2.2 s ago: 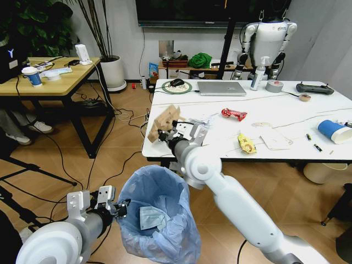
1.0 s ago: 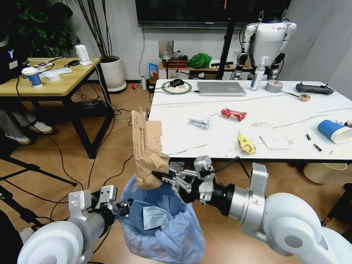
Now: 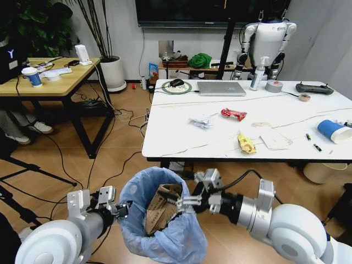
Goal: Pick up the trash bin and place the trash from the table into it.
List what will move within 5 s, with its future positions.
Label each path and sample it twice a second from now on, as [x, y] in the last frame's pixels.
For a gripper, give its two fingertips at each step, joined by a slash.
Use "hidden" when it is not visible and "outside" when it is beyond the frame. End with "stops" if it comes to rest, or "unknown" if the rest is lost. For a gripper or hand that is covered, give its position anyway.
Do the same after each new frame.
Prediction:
crumpled white paper: [203, 121] [203, 121] [203, 121] [203, 121] [203, 121] [203, 121] [202, 120] [196, 114] [171, 128] [150, 173] [157, 210]
robot's left gripper: [131, 203]/[131, 203] [130, 207]/[130, 207] [129, 211]/[129, 211] [130, 209]/[130, 209] [131, 207]/[131, 207] [132, 202]/[132, 202] [132, 201]/[132, 201] stops
robot's right gripper: [178, 170]/[164, 188] [221, 134]/[200, 136] [239, 130]/[218, 126] [230, 121]/[211, 115] [216, 124]/[199, 117] [213, 122]/[204, 119] [209, 121]/[208, 121] [206, 109]/[206, 109] [170, 115]/[170, 115] [160, 163]/[160, 163] [159, 170]/[150, 179]

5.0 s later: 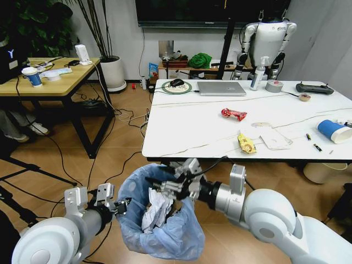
trash bin with blue liner: [160, 212] [162, 215] [163, 217] [159, 221] [157, 220] [159, 218] [159, 218] [159, 220] [159, 220] [160, 219] [160, 217]
brown paper bag: [162, 206] [163, 207] [164, 210] [162, 214] [161, 213] [162, 211] [162, 211] [162, 213] [162, 213] [163, 211] [164, 209]
crumpled white paper: [157, 210] [157, 212] [158, 215] [156, 219] [154, 218] [156, 215] [156, 215] [155, 217] [156, 217] [156, 216] [157, 214]
yellow snack wrapper: [246, 144] [246, 144] [246, 144] [239, 144] [229, 144] [213, 144] [208, 144] [209, 144] [209, 143] [209, 143] [206, 139]
white round cup lid: [251, 131] [251, 131] [251, 131] [244, 131] [234, 131] [220, 131] [215, 131] stops
flat clear plastic package: [272, 136] [272, 136] [272, 136] [265, 136] [255, 136] [241, 136] [237, 136] stops
robot's left gripper: [130, 200]/[130, 200] [130, 202]/[130, 202] [131, 206]/[131, 206] [129, 210]/[129, 210] [127, 207]/[127, 207] [129, 204]/[129, 204] [129, 206]/[129, 206] [128, 209]/[129, 209] [128, 209]/[128, 209] [129, 207]/[129, 207] [130, 205]/[130, 205]
robot's right gripper: [159, 170]/[150, 179] [215, 129]/[193, 132] [251, 138]/[227, 138] [265, 141]/[239, 140] [266, 143]/[240, 141] [264, 144]/[239, 142] [246, 142]/[223, 140] [227, 140]/[206, 138] [217, 142]/[197, 140] [213, 146]/[200, 145] [210, 145]/[207, 145]

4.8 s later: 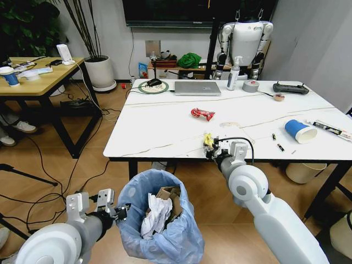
trash bin with blue liner: [160, 218] [161, 216] [162, 214] [162, 211] [162, 210] [162, 210] [163, 209] [164, 209] [164, 207] stops
brown paper bag: [163, 210] [164, 208] [165, 206] [165, 203] [166, 202] [166, 201] [167, 201] [168, 200] [168, 198] stops
crumpled white paper: [157, 215] [157, 212] [158, 210] [158, 207] [159, 207] [160, 206] [161, 205] [162, 205] [163, 203] stops
yellow snack wrapper: [209, 142] [202, 135] [178, 135] [147, 169] [144, 189] [145, 217] [145, 217] [146, 216] [146, 215] stops
robot's left gripper: [129, 205]/[129, 205] [130, 204]/[130, 204] [131, 201]/[131, 201] [131, 198]/[131, 198] [132, 197]/[132, 197] [132, 196]/[132, 196] [133, 197]/[133, 197] [133, 196]/[133, 196] [134, 194]/[134, 194] stops
robot's right gripper: [212, 146]/[205, 145] [210, 141]/[209, 141] [181, 139]/[181, 139] [153, 174]/[153, 174] [154, 187]/[148, 196] [167, 164]/[151, 182] [210, 127]/[190, 128] [223, 126]/[206, 121] [223, 129]/[211, 127] [224, 132]/[214, 130] [228, 130]/[218, 128]

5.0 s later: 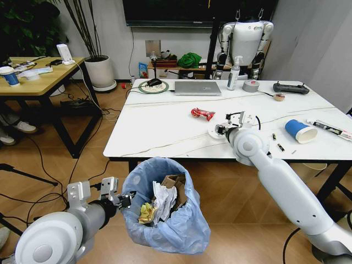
white round cup lid: [218, 132] [218, 132] [215, 132] [217, 132] [216, 133] [216, 133] [215, 134] [215, 134] [202, 124] [180, 130] [149, 162]
robot's right gripper: [228, 130]/[218, 128] [228, 133]/[220, 132] [224, 133]/[223, 133] [224, 132]/[224, 132] [225, 131]/[225, 130] [229, 134]/[218, 132] [223, 135]/[220, 134] [222, 135]/[222, 135] [218, 123]/[218, 123] [181, 122]/[181, 122] [156, 154]/[156, 154]

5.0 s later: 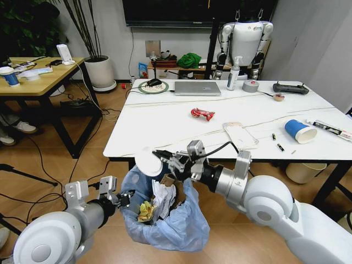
yellow snack wrapper: [146, 212] [146, 216] [146, 218] stops
white round cup lid: [149, 162] [145, 203] [142, 205] [143, 204] [144, 204] [144, 204] [143, 206] [143, 206] [143, 206] [143, 207] hidden
flat clear plastic package: [240, 136] [240, 136] [240, 136] [240, 136] [240, 136] [240, 136] [240, 136] [238, 133] [237, 130] [210, 119] [184, 130]
robot's right gripper: [156, 154]/[156, 154] [161, 152]/[152, 160] [209, 125]/[188, 127] [245, 129]/[224, 132] [251, 139]/[230, 142] [256, 139]/[235, 141] [256, 140]/[238, 142] [251, 139]/[244, 140] [248, 138]/[248, 138] [229, 123]/[229, 123] [182, 138]/[181, 138]

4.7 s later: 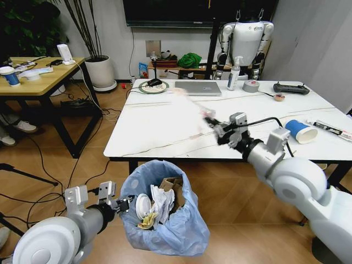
crumpled white paper: [161, 206] [162, 205] [162, 205] [163, 204] [163, 203] [164, 198] [164, 199] [165, 202] [168, 200] [169, 198] [170, 196]
yellow snack wrapper: [147, 220] [147, 219] [148, 219] [148, 218] [149, 219] [152, 220] [152, 222] [152, 224] [155, 223] [156, 221] [157, 218]
white round cup lid: [143, 207] hidden hidden hidden hidden [145, 204] [144, 206] [144, 208] [146, 207] [147, 204] [149, 202]
flat clear plastic package: [192, 113] [179, 142] [167, 171] [157, 194] [161, 193] [167, 198] [166, 200] [167, 202] [169, 201] [170, 199] [171, 196]
robot's left gripper: [133, 197]/[133, 197] [133, 195]/[133, 195] [133, 195]/[133, 195] [134, 195]/[134, 195] [134, 195]/[134, 195] [134, 195]/[135, 195] [134, 197]/[134, 197] [134, 199]/[134, 199] [137, 197]/[137, 197] [137, 195]/[137, 195] [139, 192]/[139, 192]
robot's right gripper: [204, 120]/[204, 120] [175, 157]/[175, 157] [180, 181]/[179, 185] [183, 160]/[178, 181] [193, 147]/[184, 174] [201, 131]/[188, 154] [228, 116]/[207, 120] [241, 108]/[221, 106] [230, 106]/[212, 107] [214, 106]/[200, 109] [219, 112]/[206, 114]

